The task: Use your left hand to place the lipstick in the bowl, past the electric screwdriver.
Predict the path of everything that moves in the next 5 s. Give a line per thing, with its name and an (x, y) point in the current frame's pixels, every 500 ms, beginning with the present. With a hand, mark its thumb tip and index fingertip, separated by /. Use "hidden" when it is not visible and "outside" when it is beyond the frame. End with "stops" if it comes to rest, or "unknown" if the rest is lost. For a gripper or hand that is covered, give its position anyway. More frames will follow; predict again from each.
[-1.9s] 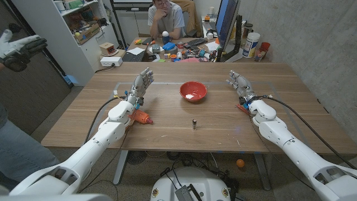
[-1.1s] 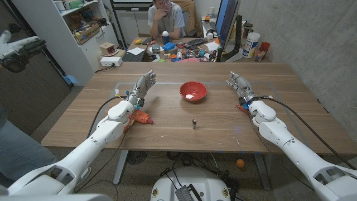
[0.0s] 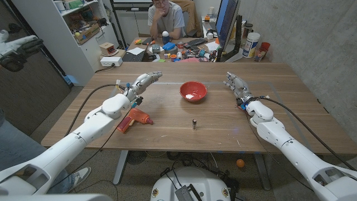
left robot hand: (158, 79)/(161, 73) (166, 79)/(166, 73) (173, 82)/(172, 74) (177, 86)/(178, 76) (181, 90)/(184, 79) (184, 95)/(190, 82) (191, 101)/(200, 88) (197, 107)/(208, 96) (193, 114)/(206, 104) (190, 119)/(203, 110) (188, 121)/(202, 112)

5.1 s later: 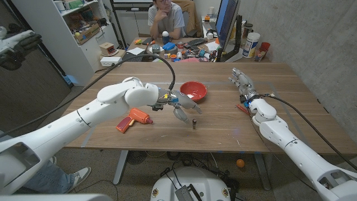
lipstick tube: (194, 124) (194, 124) (194, 124) (194, 124) (195, 123) (194, 120) (194, 117) (194, 114) (190, 101) (186, 89) (181, 84)
left robot hand: (188, 122)/(201, 113) (190, 125)/(203, 115) (192, 127)/(204, 118) (192, 126)/(203, 121) (195, 126)/(201, 122) (196, 122)/(201, 118) (197, 117)/(201, 114) (198, 113)/(200, 111) (195, 100)/(197, 98) (189, 89)/(192, 87) (184, 83)/(187, 82)
right robot hand: (229, 78)/(234, 69) (230, 77)/(235, 68) (231, 78)/(237, 69) (232, 78)/(237, 69) (234, 79)/(240, 69) (235, 79)/(241, 69) (236, 79)/(241, 70) (237, 79)/(242, 70) (236, 77)/(241, 68) stops

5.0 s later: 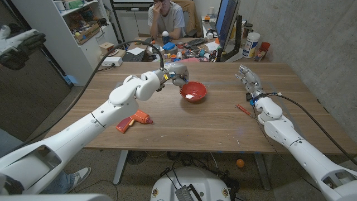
lipstick tube: (181, 84) (184, 85) (186, 84) (188, 85) (190, 87) (192, 89) stops
left robot hand: (184, 83)/(187, 82) (186, 84)/(189, 83) (189, 83)/(192, 82) (191, 84)/(194, 82) (193, 86)/(196, 84) (195, 89)/(197, 87) (194, 91)/(197, 89) (194, 93)/(198, 90) (194, 93)/(199, 90) (196, 91)/(198, 87) (195, 84)/(196, 79)

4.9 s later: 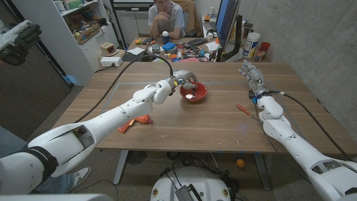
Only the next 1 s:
left robot hand: (196, 87)/(197, 82) (193, 73)/(192, 69) (182, 57)/(177, 54)
right robot hand: (239, 70)/(244, 60) (237, 67)/(242, 58) (234, 64)/(239, 55)

